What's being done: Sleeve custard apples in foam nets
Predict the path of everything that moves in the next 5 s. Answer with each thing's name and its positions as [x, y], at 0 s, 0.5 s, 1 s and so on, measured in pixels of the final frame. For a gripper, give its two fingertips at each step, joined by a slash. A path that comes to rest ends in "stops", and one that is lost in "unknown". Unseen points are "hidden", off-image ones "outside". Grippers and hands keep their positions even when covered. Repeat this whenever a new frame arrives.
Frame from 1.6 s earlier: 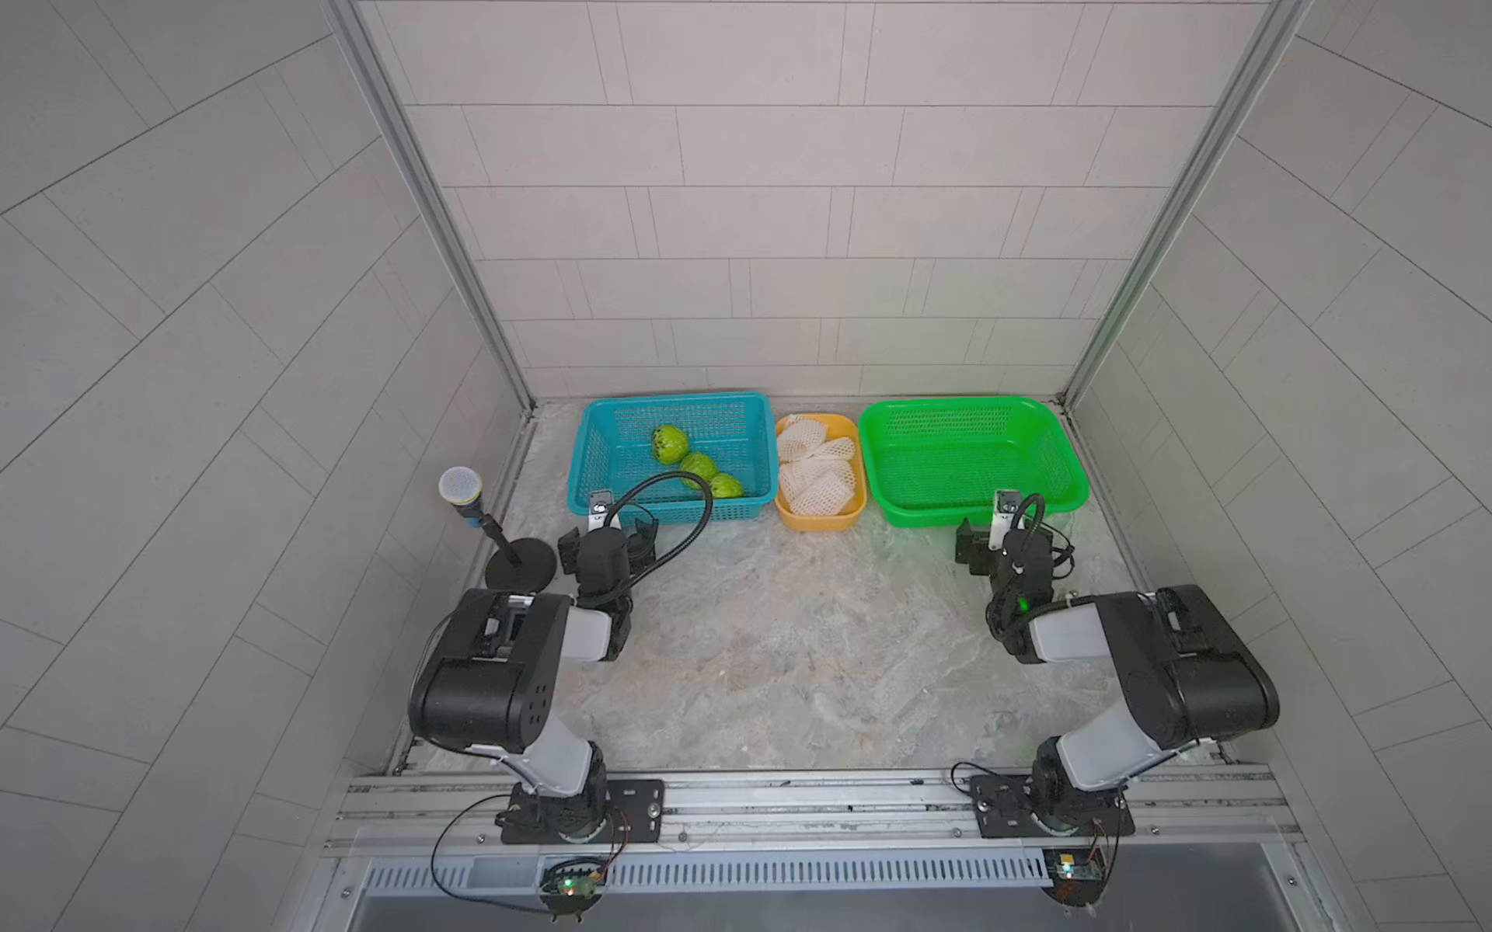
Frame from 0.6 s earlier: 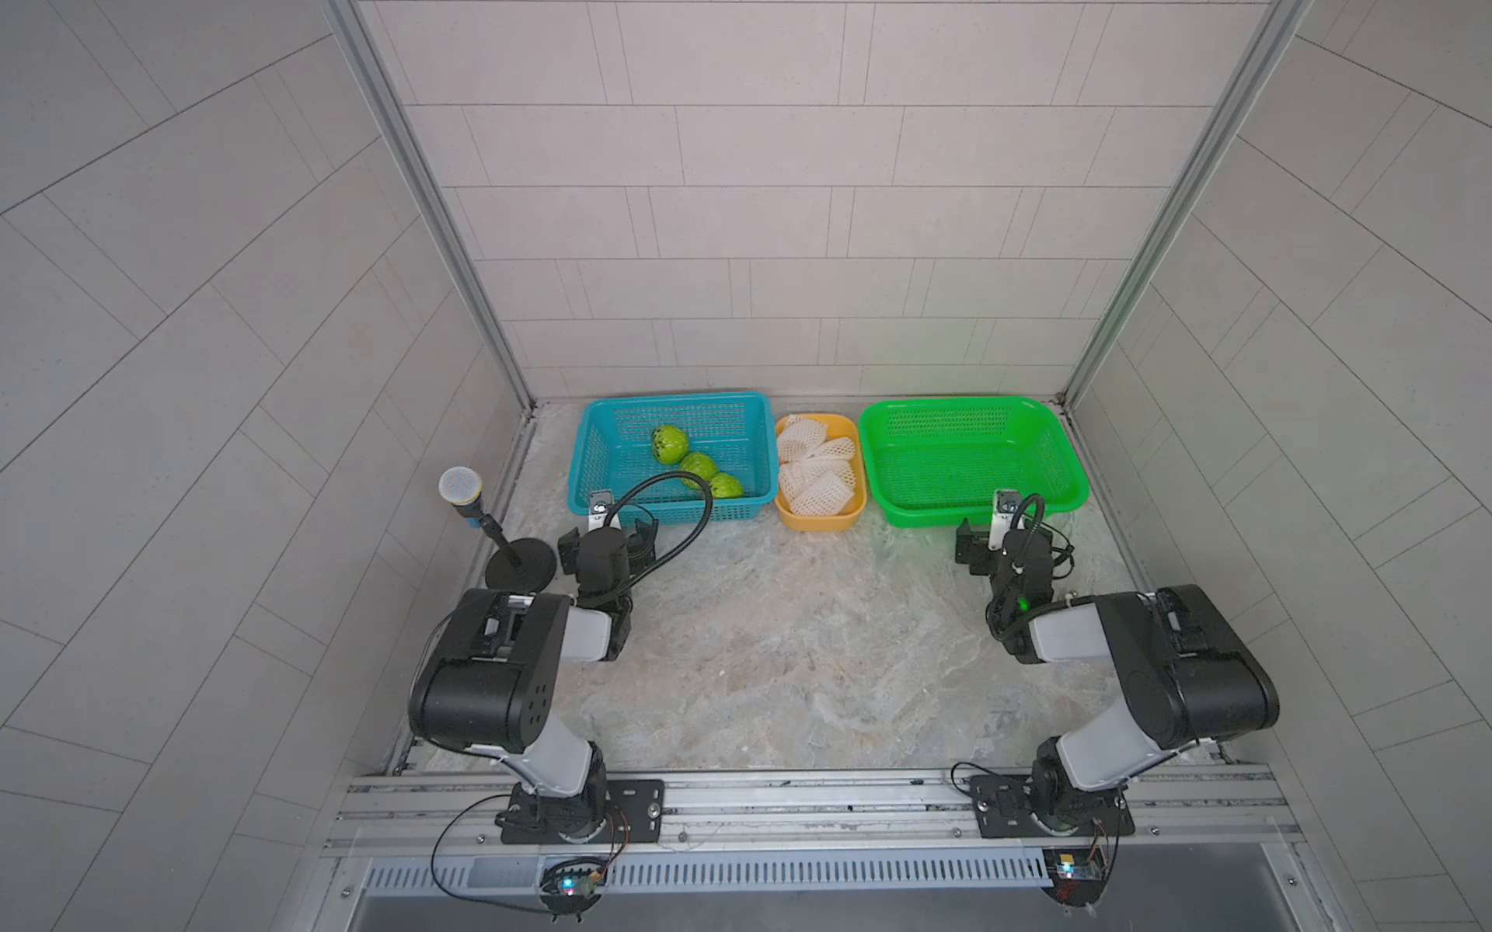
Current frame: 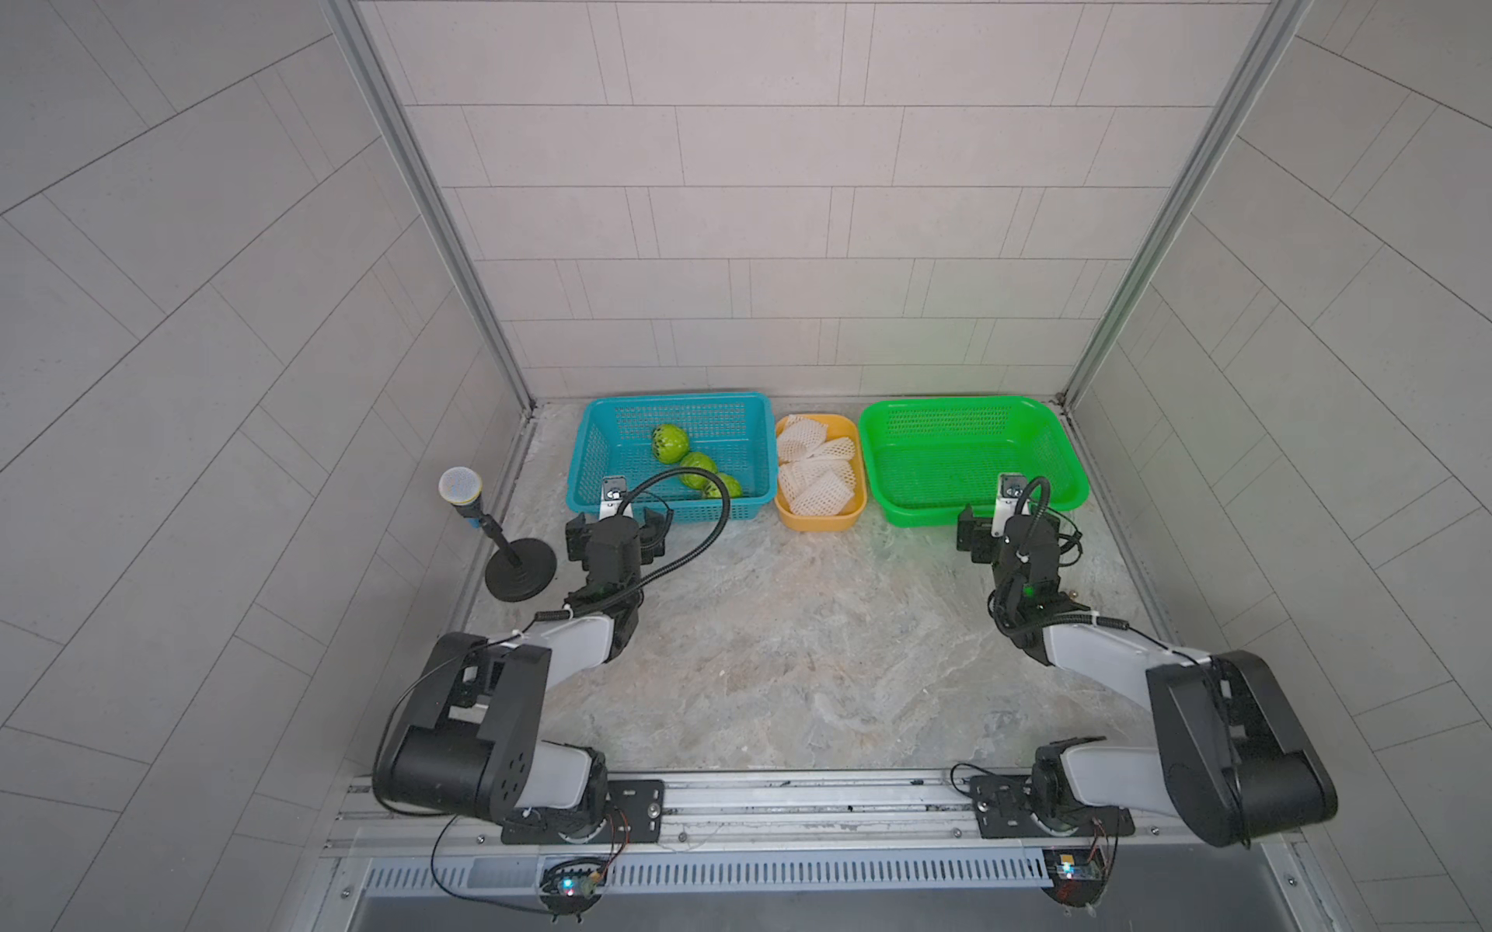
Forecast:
green custard apple: [697, 468] [697, 469] [697, 470] [697, 471] [696, 473] hidden hidden hidden hidden [760, 566] hidden
left gripper: [581, 517]/[653, 510] [605, 507]/[672, 495] [630, 497]/[692, 479] [655, 487]/[711, 464] [667, 488]/[719, 466] [672, 484]/[717, 466] [666, 477]/[708, 462] [660, 481]/[702, 467] [677, 538]/[717, 526] [748, 585]/[776, 561] [780, 618]/[801, 588]
right gripper: [967, 508]/[1040, 513] [957, 515]/[1020, 514] [946, 522]/[999, 516] [935, 529]/[979, 517] [931, 530]/[975, 517] [930, 533]/[973, 519] [926, 536]/[965, 523] [920, 545]/[954, 533] [915, 578]/[942, 567] [917, 597]/[942, 585] [921, 601]/[947, 589]

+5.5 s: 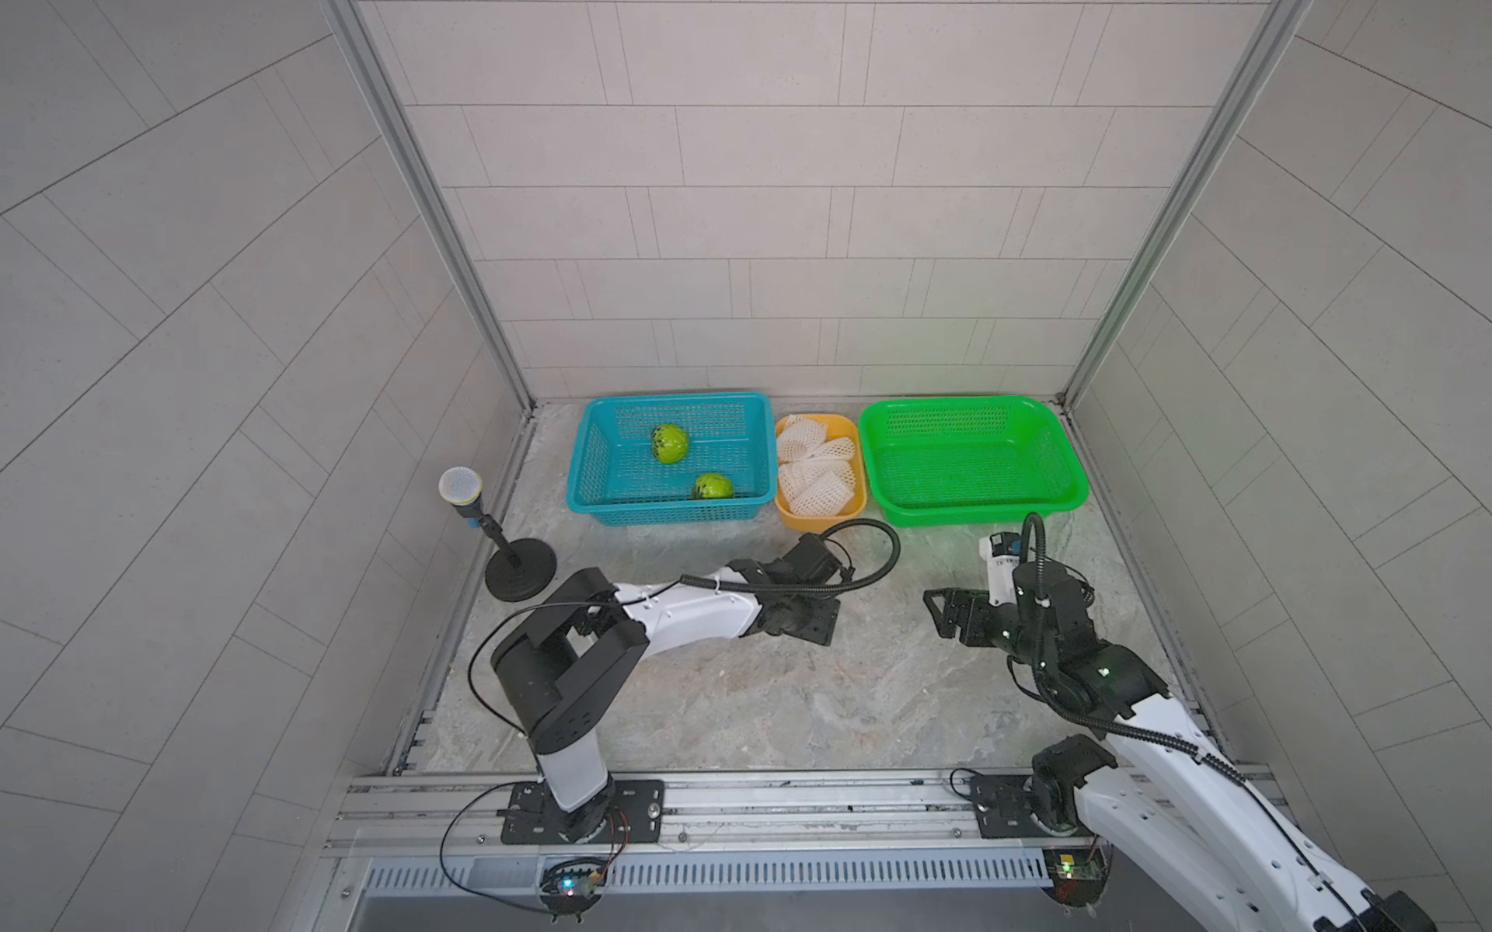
left gripper: [800, 627]/[823, 594] [801, 632]/[829, 593] [798, 629]/[830, 587] [761, 620]/[790, 579] [707, 613]/[730, 574] [713, 615]/[731, 578] [711, 615]/[727, 580] [712, 615]/[728, 580] [715, 615]/[731, 581] [721, 607]/[736, 575] [729, 579]/[743, 552]
right gripper: [925, 601]/[949, 589] [927, 601]/[950, 589] [929, 599]/[952, 587] [905, 576]/[927, 560] [859, 537]/[877, 513] [820, 498]/[832, 473] [817, 496]/[828, 471] [820, 495]/[829, 473] [821, 490]/[826, 476] [830, 484]/[832, 476] [845, 467]/[846, 460]

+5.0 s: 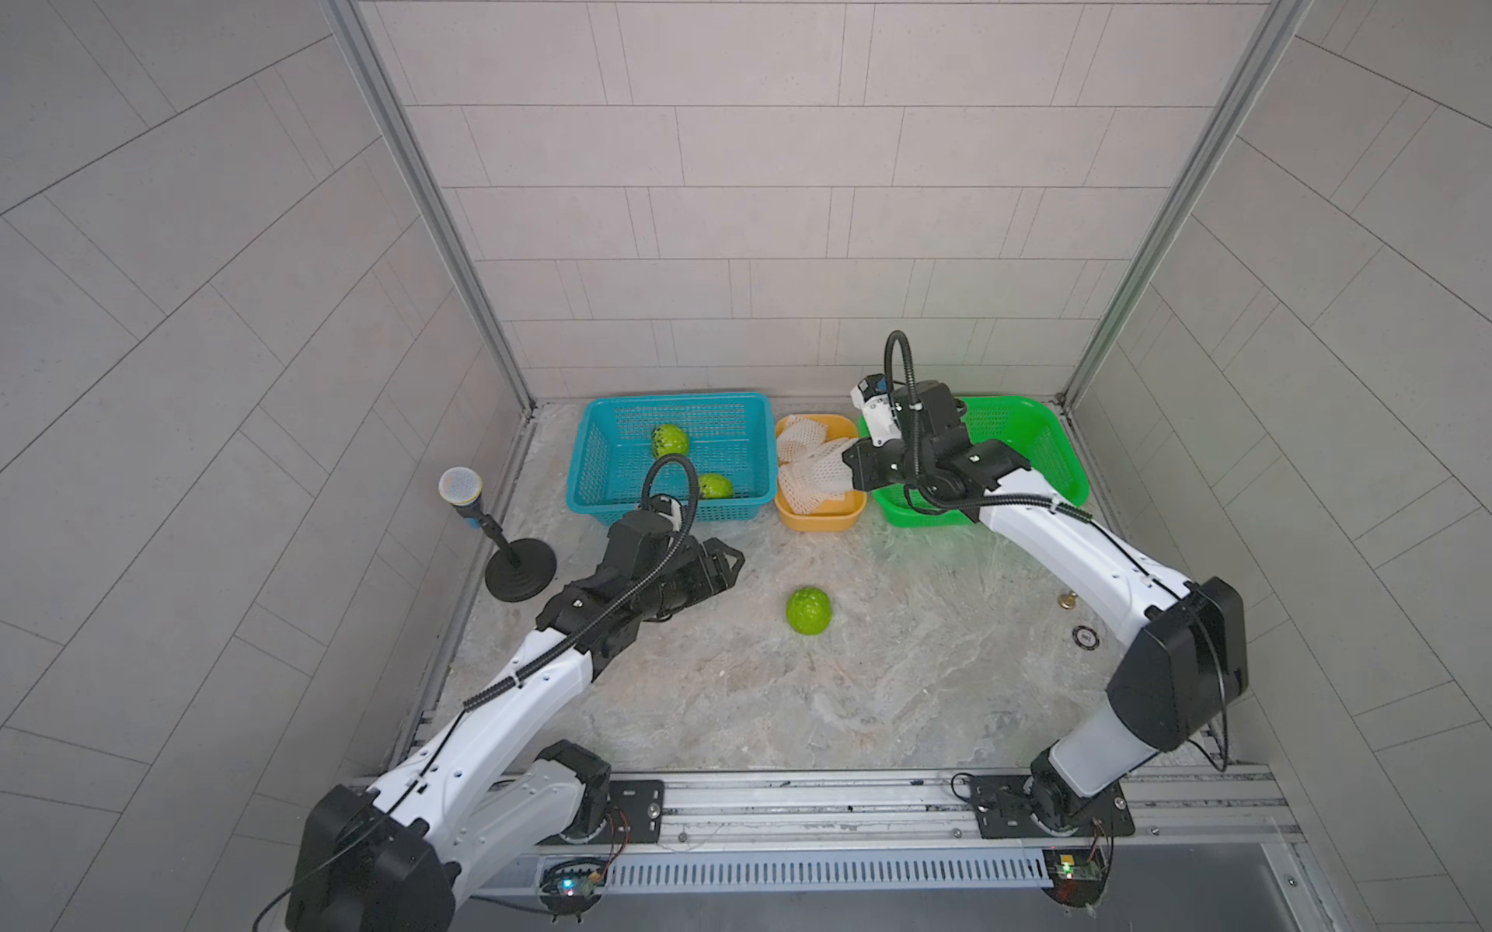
white foam net: [830, 471] [859, 509] [841, 530] [835, 534] [835, 534] [835, 535] [832, 536] [829, 536] [816, 524] [810, 492] [821, 473]
left gripper: [727, 582]/[741, 555] [748, 540]/[764, 517] [781, 535]/[792, 519] [798, 537]/[806, 523] [804, 534]/[811, 522] [805, 538]/[809, 528] [808, 544]/[808, 537] [809, 546]/[809, 539] [799, 536]/[799, 529] [792, 506]/[791, 499] [800, 492]/[797, 485]
right gripper: [844, 464]/[844, 457] [864, 507]/[866, 500] [847, 527]/[850, 520] [841, 530]/[843, 523] [839, 529]/[842, 522] [842, 530]/[844, 523] [837, 531]/[840, 524] [836, 530]/[840, 520] [875, 519]/[882, 506] [886, 513]/[892, 502] [852, 513]/[858, 496]

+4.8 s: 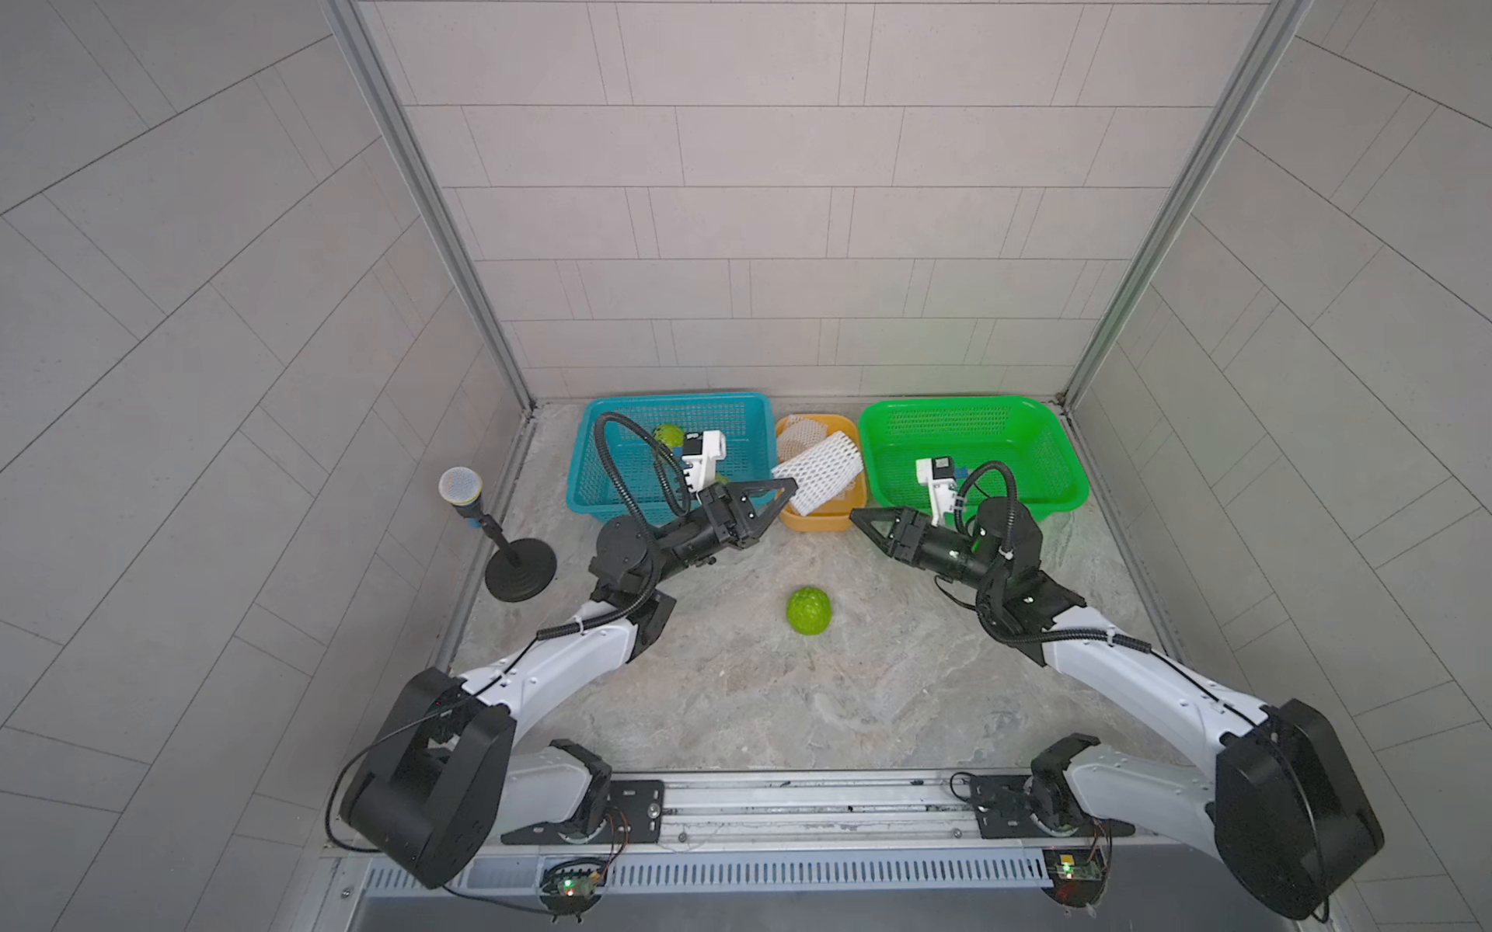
left gripper: [797, 487]/[795, 480] [802, 497]/[800, 490] [804, 501]/[802, 494] [806, 507]/[803, 500] [807, 507]/[804, 500] [804, 507]/[802, 500] [801, 507]/[798, 500] [800, 507]/[797, 500] [800, 506]/[797, 499] [796, 514]/[794, 507] [793, 519]/[791, 512]
right gripper: [851, 520]/[856, 508] [854, 506]/[861, 483] [839, 508]/[846, 487] [825, 506]/[830, 492] [837, 491]/[841, 481] [848, 492]/[850, 484] [850, 503]/[852, 496] [842, 513]/[844, 504] [831, 529]/[838, 509] [836, 520]/[840, 505] [843, 504]/[845, 496]

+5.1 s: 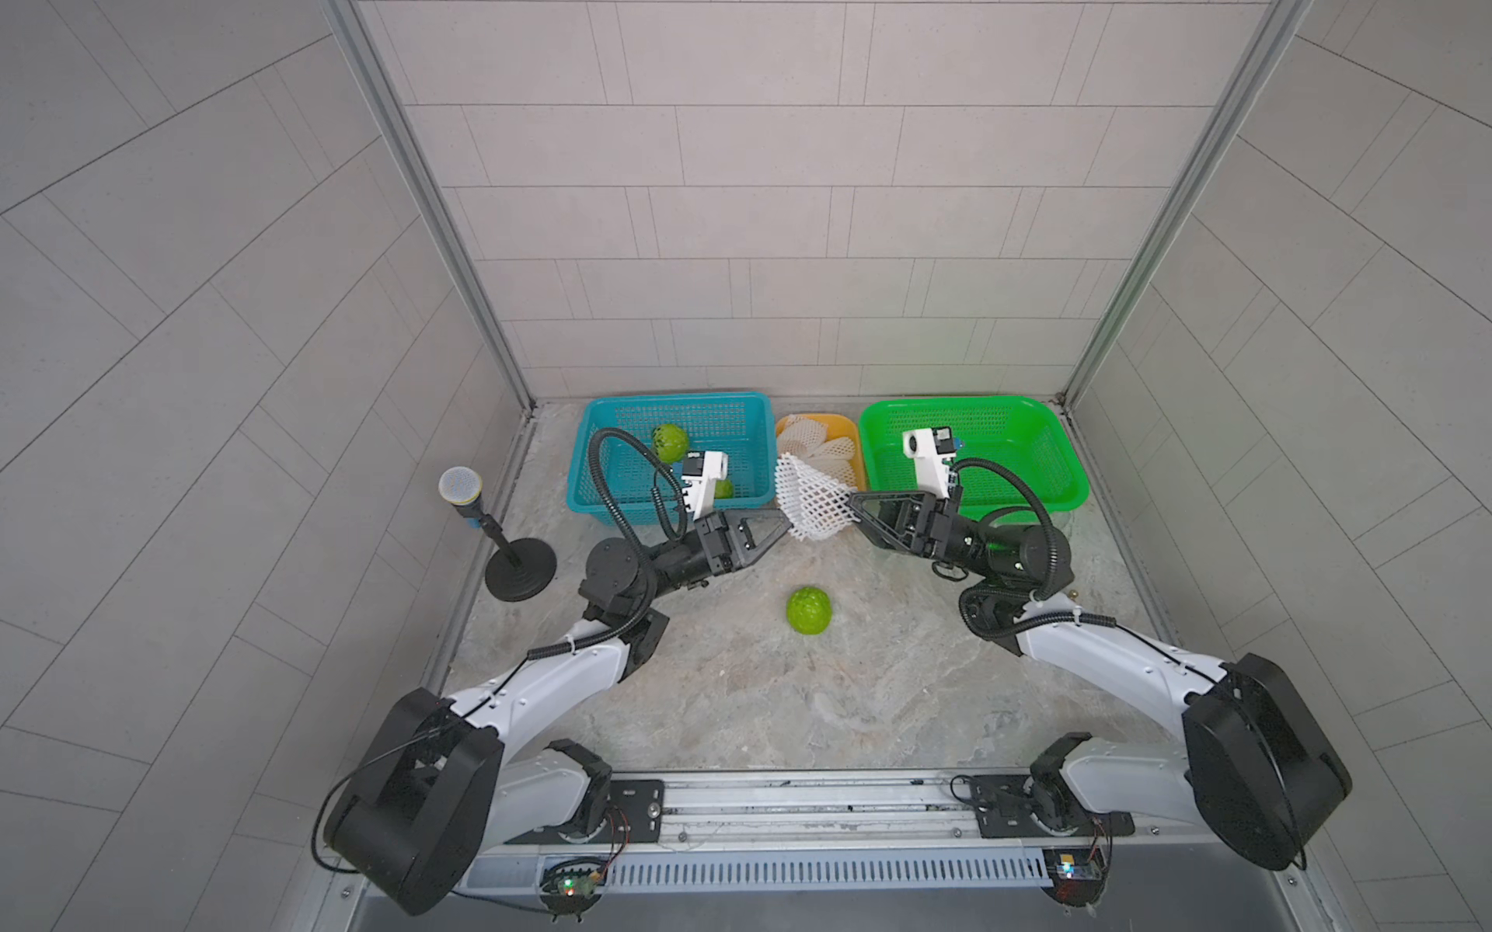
white foam net: [814, 499] [821, 499] [818, 515] [815, 532] [813, 551] [811, 571] [811, 580] stops
left gripper: [793, 520]/[790, 513] [795, 520]/[793, 513] [791, 534]/[788, 529] [787, 551]/[785, 546] [785, 570]/[783, 564] [783, 589]/[781, 582] stops
right gripper: [844, 501]/[846, 494] [856, 520]/[860, 508] [851, 522]/[854, 515] [847, 532]/[849, 527] [843, 551]/[845, 547] [839, 571]/[842, 566] [837, 580]/[839, 573] [837, 593]/[839, 588] stops

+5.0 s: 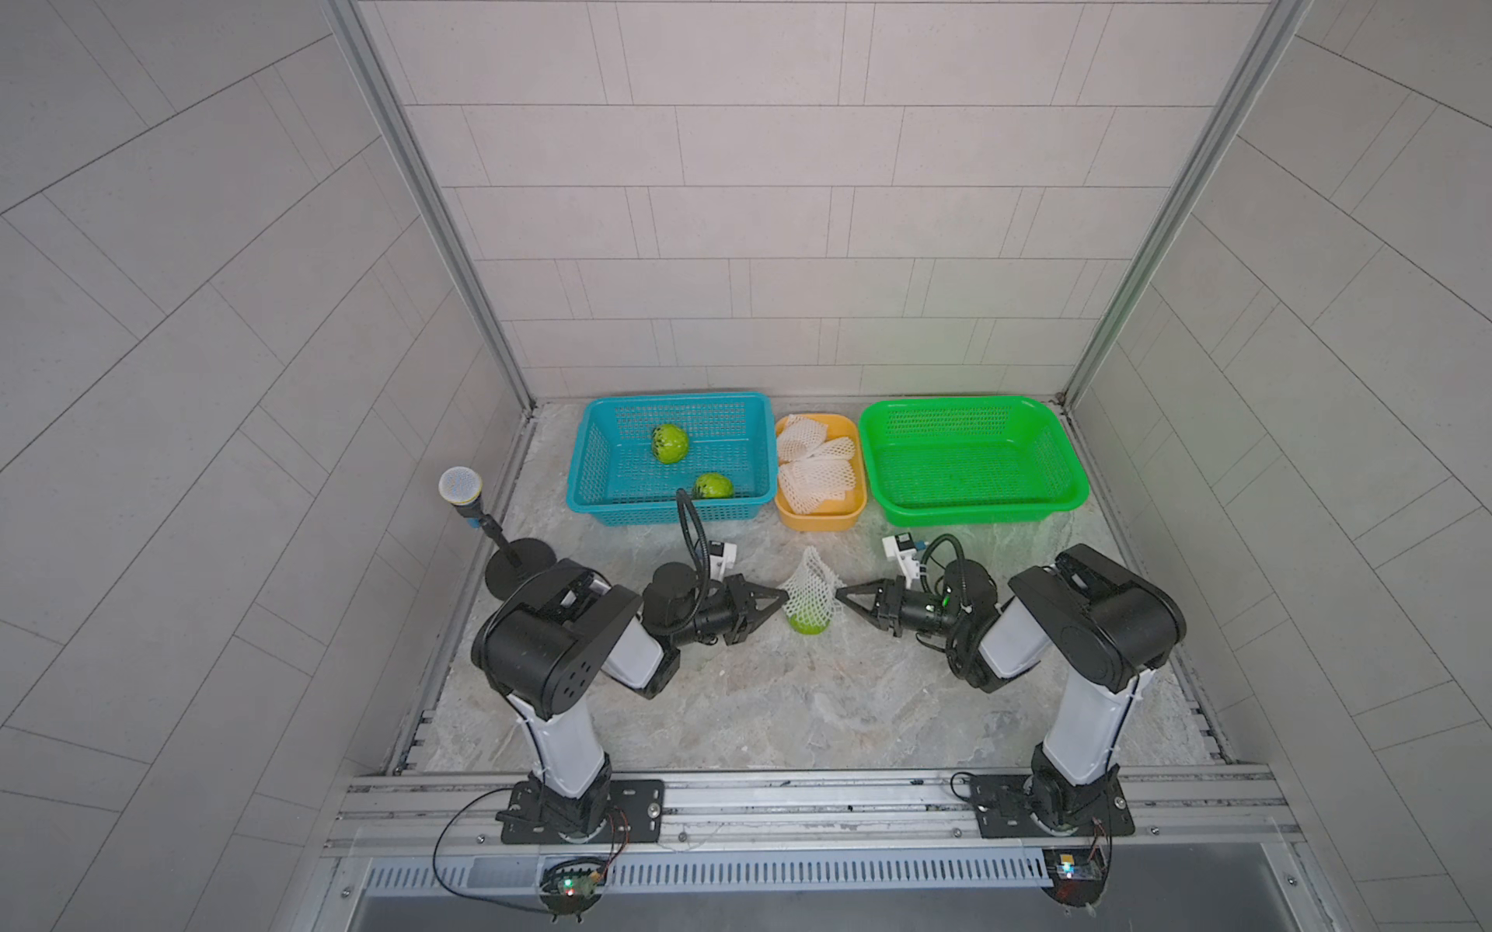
right gripper: [835, 594]/[837, 589] [832, 604]/[835, 599] [834, 609]/[836, 604] [836, 612]/[839, 606] [837, 615]/[839, 608] [839, 615]/[841, 608] [846, 615]/[850, 607] [845, 616]/[851, 601] [827, 622]/[833, 596] [809, 627]/[810, 596] [805, 629]/[797, 594]

